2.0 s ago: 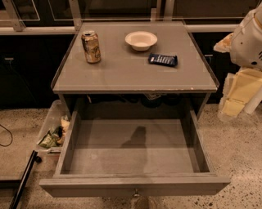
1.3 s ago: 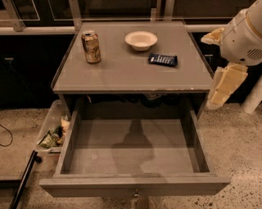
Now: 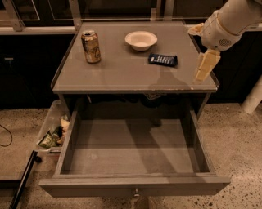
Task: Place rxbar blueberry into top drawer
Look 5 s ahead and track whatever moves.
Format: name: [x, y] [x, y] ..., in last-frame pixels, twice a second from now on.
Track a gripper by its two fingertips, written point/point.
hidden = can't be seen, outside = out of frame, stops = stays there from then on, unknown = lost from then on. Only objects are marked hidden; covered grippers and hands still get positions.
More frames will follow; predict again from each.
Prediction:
robot gripper: [196, 83]/[189, 31] [190, 78]/[186, 29] [182, 70]/[182, 26] [177, 65]/[183, 28] [171, 62]/[181, 31] [166, 62]/[178, 34] [164, 66]/[177, 39] [163, 70]/[176, 43] [163, 72]/[175, 46] [162, 73]/[172, 49] [161, 71]/[168, 55]

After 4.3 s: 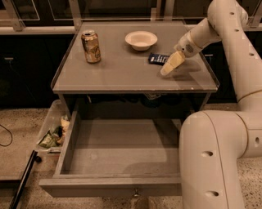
dark blue rxbar snack bar: [163, 60] [163, 60] [161, 61] [160, 62] [160, 62] [162, 61] [172, 58] [179, 64] [185, 72] [189, 84] [189, 107]
robot gripper: [162, 73]/[174, 48] [161, 71]/[169, 53] [162, 69]/[166, 57] [162, 67]/[165, 60] [162, 68]/[165, 60] [165, 66]/[168, 59] [175, 62]/[177, 54] [183, 70]/[185, 59] [190, 78]/[191, 65] [194, 89]/[195, 75] [194, 114]/[195, 98]

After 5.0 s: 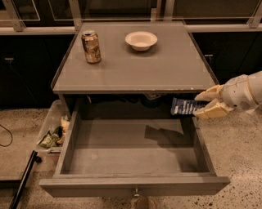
dark blue rxbar snack bar: [189, 107] [187, 109] [179, 130] [169, 134] [159, 136] [151, 139] [144, 141] [148, 138] [152, 136] [152, 137] [152, 139]
robot gripper: [194, 114]/[195, 98] [191, 112]/[193, 100] [180, 125]/[181, 119] [171, 129]/[170, 126] [161, 131]/[160, 129] [154, 134]/[154, 131] [147, 137]/[147, 133] [150, 134]/[150, 131] [154, 131]/[154, 128] [153, 136]/[155, 124] [153, 142]/[155, 120]

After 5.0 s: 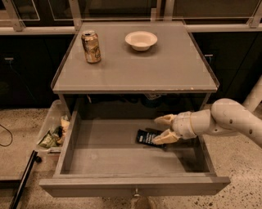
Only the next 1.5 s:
robot gripper: [153, 142]/[155, 120] [158, 151]/[161, 112] [165, 153]/[168, 104] [176, 149]/[174, 93]

